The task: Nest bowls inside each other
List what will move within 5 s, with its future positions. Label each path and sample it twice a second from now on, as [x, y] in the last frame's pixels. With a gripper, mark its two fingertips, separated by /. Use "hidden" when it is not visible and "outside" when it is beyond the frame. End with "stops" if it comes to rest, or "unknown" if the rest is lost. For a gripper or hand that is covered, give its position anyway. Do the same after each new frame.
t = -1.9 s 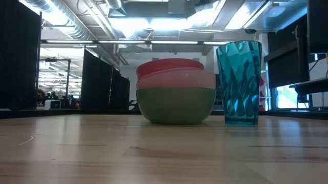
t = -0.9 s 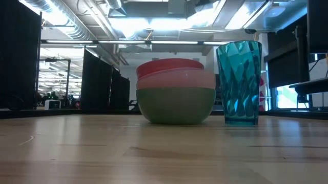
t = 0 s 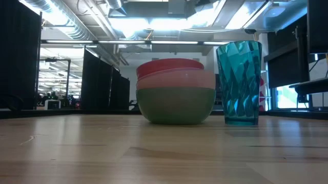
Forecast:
green faceted cup: hidden hidden [205, 5] [214, 13] [218, 27] [230, 50] [239, 63] stops
robot's left gripper: outside outside outside [193, 7]/[193, 7] [197, 21]/[197, 21] [199, 23]/[200, 22] [200, 24]/[203, 19] outside outside outside [92, 24]/[92, 24]
robot's right gripper: outside outside outside outside outside outside outside outside outside outside [238, 19]/[238, 19]

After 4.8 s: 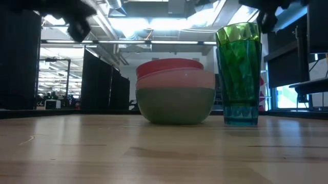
robot's left gripper: [97, 8]/[97, 8] [90, 7]/[90, 7] [88, 2]/[88, 2] outside outside [90, 12]/[90, 12] [75, 34]/[75, 34] [79, 42]/[79, 42] [81, 44]/[81, 44] stops
robot's right gripper: [238, 2]/[238, 2] [245, 16]/[245, 16] [259, 16]/[259, 16] [261, 36]/[261, 36] [256, 47]/[256, 47] stops

